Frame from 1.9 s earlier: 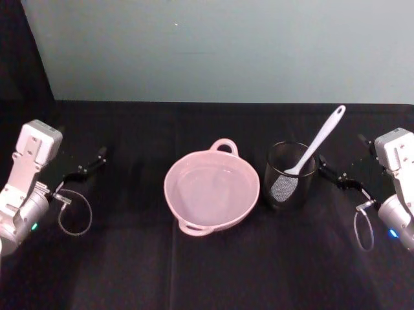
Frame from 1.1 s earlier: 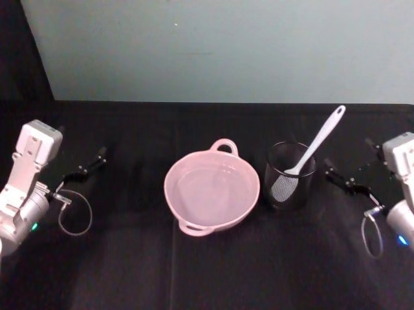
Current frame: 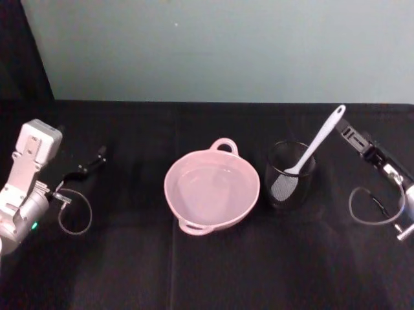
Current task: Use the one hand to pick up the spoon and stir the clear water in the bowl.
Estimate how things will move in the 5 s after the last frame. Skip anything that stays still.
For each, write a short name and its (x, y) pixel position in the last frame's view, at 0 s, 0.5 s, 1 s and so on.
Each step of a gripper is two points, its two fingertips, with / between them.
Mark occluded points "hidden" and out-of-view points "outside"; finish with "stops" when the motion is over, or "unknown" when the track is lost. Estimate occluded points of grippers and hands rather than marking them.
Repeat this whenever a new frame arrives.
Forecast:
white silicone spoon: (307, 155) (307, 155) (307, 155) (306, 154) (310, 140) (311, 112) (307, 98) (306, 97) (271, 100) (212, 135) (212, 138)
robot's right gripper: (338, 124)/(359, 136) (321, 117)/(337, 128) (321, 116)/(335, 123) (328, 118)/(335, 120) (332, 108)/(335, 108) (326, 65)/(331, 64) (315, 53)/(319, 51) (316, 53)/(320, 51) (281, 57)/(285, 54) (208, 99)/(212, 95) (196, 131)/(199, 127)

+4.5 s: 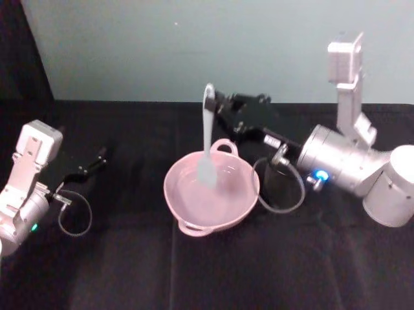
white silicone spoon: (208, 138) (213, 138) (218, 139) (223, 139) (210, 155) (190, 159) (195, 153) (212, 154) (219, 156) (196, 160) (205, 144)
robot's right gripper: (206, 104)/(210, 101) (195, 131)/(199, 127) (198, 110)/(201, 107) (223, 105)/(227, 103) (213, 124)/(216, 121) (190, 126)/(194, 123) (195, 111)/(198, 109) (227, 104)/(231, 102) (220, 123)/(224, 120) (188, 129)/(192, 125) (191, 111)/(195, 108)

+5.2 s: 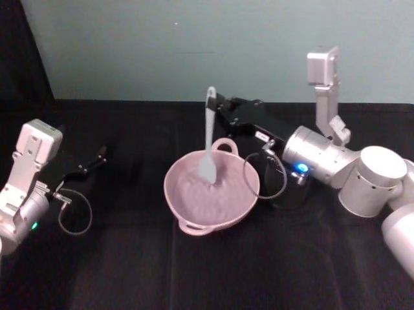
white silicone spoon: (209, 138) (233, 141) (210, 160) (190, 158) (207, 144) (219, 145) (199, 161) (184, 157) (204, 143) (219, 145) (197, 162)
robot's right gripper: (209, 103)/(212, 101) (235, 106)/(239, 104) (209, 126)/(212, 123) (180, 126)/(183, 123) (207, 108)/(210, 105) (230, 109)/(234, 106) (197, 127)/(201, 124) (173, 123)/(176, 120) (199, 106)/(203, 103) (227, 109)/(231, 107) (194, 131)/(197, 127)

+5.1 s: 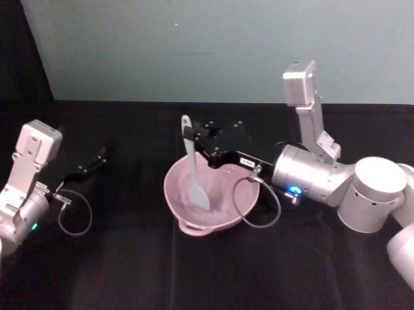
white silicone spoon: (193, 165) (181, 148) (210, 143) (228, 140) (209, 142) (189, 143) (215, 137) (217, 149) (202, 152) (245, 126) (287, 100)
robot's right gripper: (186, 132)/(189, 128) (175, 113)/(179, 110) (215, 100)/(219, 98) (229, 108)/(233, 105) (194, 122)/(198, 119) (183, 109)/(187, 106) (220, 100)/(224, 97) (213, 116)/(217, 113) (190, 121)/(194, 118) (226, 77)/(230, 74) (299, 50)/(303, 47)

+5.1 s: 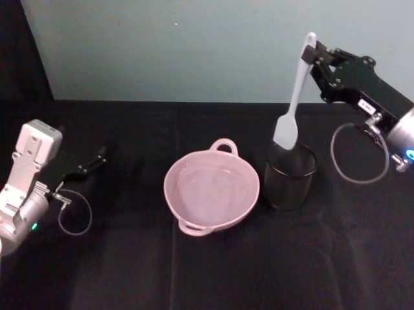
white silicone spoon: (296, 95) (304, 125) (305, 142) (305, 148) (306, 153) (306, 156) stops
robot's right gripper: (307, 54)/(311, 51) (317, 83)/(321, 81) (325, 106)/(328, 106) (331, 110)/(334, 111) (325, 116)/(328, 117) (328, 119)/(342, 123) (327, 145)/(356, 145) (340, 157)/(374, 150) (322, 153)/(355, 141) stops

